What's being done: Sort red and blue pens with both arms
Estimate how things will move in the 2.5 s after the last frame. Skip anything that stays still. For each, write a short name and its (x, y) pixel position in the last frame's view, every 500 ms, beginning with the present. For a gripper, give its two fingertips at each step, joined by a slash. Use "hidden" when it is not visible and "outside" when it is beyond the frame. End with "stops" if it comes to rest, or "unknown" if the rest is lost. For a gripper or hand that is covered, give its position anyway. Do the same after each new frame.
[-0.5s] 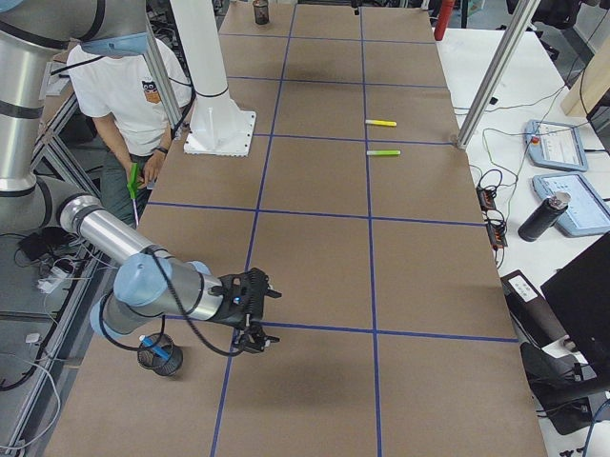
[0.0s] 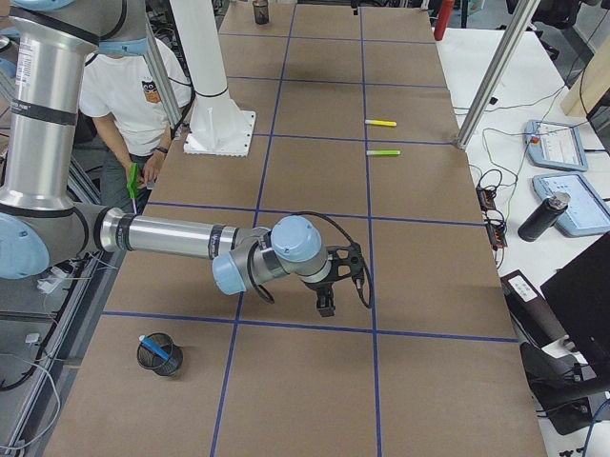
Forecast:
robot's left gripper: (357, 9)/(354, 18) (355, 8)/(353, 17) (351, 10)/(349, 18) (348, 7)/(348, 15) (347, 3)/(348, 9) (347, 2)/(348, 8)
robot's right gripper: (327, 276)/(330, 310) (339, 261)/(343, 290) (338, 259)/(343, 287) (338, 260)/(342, 289) (330, 259)/(333, 289) (329, 260)/(332, 290)

